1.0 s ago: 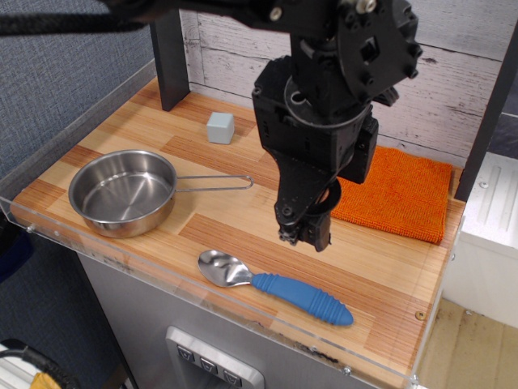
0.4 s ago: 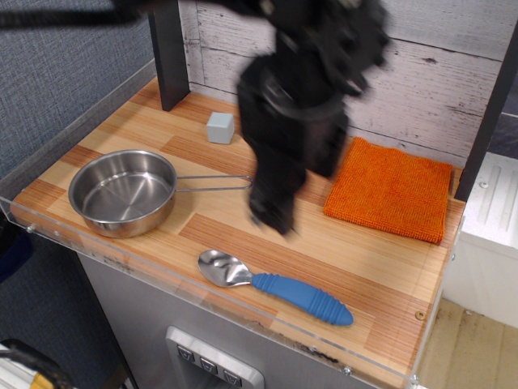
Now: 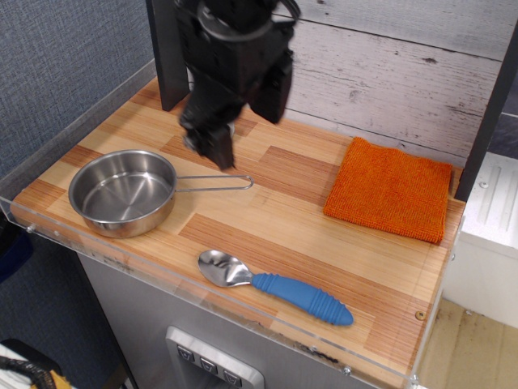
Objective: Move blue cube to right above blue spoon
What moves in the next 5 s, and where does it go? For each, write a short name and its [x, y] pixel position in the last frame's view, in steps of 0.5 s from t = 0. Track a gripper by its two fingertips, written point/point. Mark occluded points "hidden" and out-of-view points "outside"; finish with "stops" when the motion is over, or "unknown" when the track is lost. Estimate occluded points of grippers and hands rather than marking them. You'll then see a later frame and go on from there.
pale blue cube: [220, 128] [220, 128] [220, 128] [220, 128] [220, 128] [220, 128] [218, 129] [216, 131] [211, 104] [259, 107] [316, 135]
black gripper: [227, 169]/[274, 123] [183, 139]/[237, 109] [179, 120]/[236, 105] [191, 123]/[246, 114] [190, 135]/[244, 128] [192, 145]/[241, 139] [200, 147]/[236, 143] [203, 151]/[234, 146] [199, 124]/[231, 117] [242, 131]/[280, 125] [295, 162]/[340, 158]

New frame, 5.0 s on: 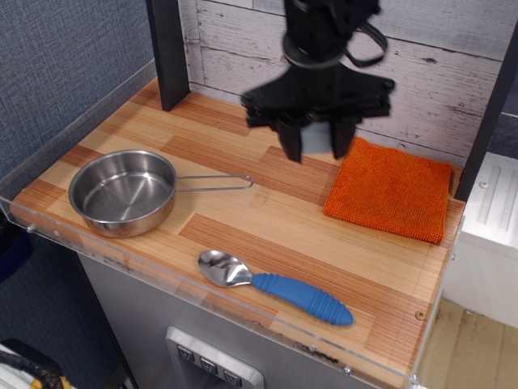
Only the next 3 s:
pale blue cube: [316, 135] [345, 187] [361, 240] [362, 259] [350, 259] stops
black gripper: [295, 162]/[340, 158] [323, 211]/[366, 212] [337, 261]/[380, 267] [338, 279]/[380, 286] [310, 277]/[378, 289] [307, 256]/[378, 265] [296, 206]/[372, 209]

